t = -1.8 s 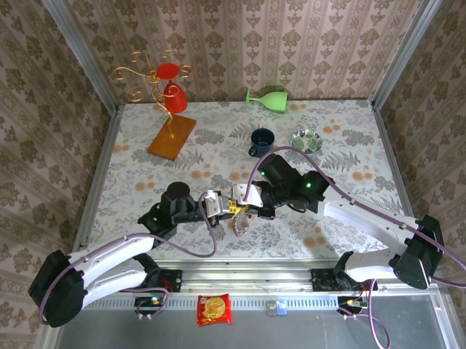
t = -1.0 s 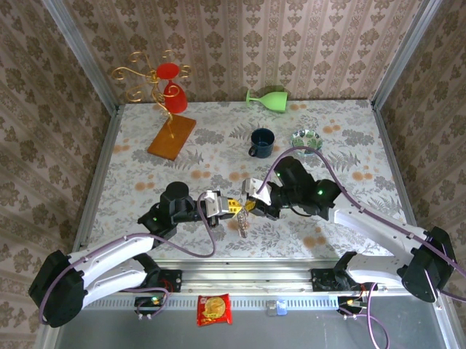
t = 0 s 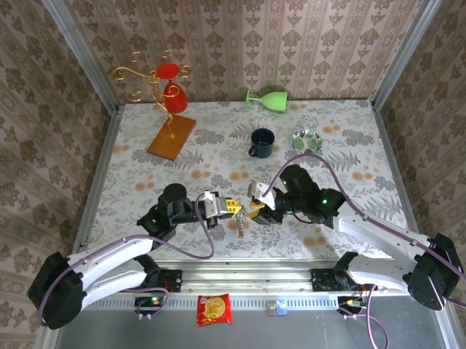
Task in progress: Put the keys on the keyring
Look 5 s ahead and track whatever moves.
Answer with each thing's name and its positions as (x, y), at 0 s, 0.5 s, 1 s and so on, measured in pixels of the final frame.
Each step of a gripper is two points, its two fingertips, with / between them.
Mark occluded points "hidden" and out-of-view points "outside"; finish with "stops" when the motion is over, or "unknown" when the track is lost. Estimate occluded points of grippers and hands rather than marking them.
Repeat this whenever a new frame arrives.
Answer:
large metal keyring plate: (240, 220) (238, 217) (239, 217) (241, 214) (242, 212) (215, 219) (203, 221) (227, 214) (235, 216) stops
key with black tag: (244, 213) (242, 213) (243, 206) (239, 204) (234, 202) (212, 206) (191, 210) hidden hidden hidden hidden
robot's left gripper: (240, 206)/(240, 207) (241, 204)/(241, 205) (240, 202)/(240, 202) (239, 203)/(239, 204) (227, 186)/(235, 205) (164, 166)/(185, 172) (148, 175)/(169, 176) (147, 180)/(172, 181) (136, 176)/(165, 175) (134, 173)/(162, 172) (141, 172)/(166, 172)
robot's right gripper: (249, 215)/(251, 206) (241, 215)/(243, 205) (245, 207)/(245, 206) (249, 205)/(250, 204) (251, 201)/(251, 200) (213, 208)/(213, 207) (224, 208)/(224, 207) (261, 207)/(261, 206) (285, 213)/(286, 201) (310, 180)/(327, 176) (310, 165)/(328, 163)

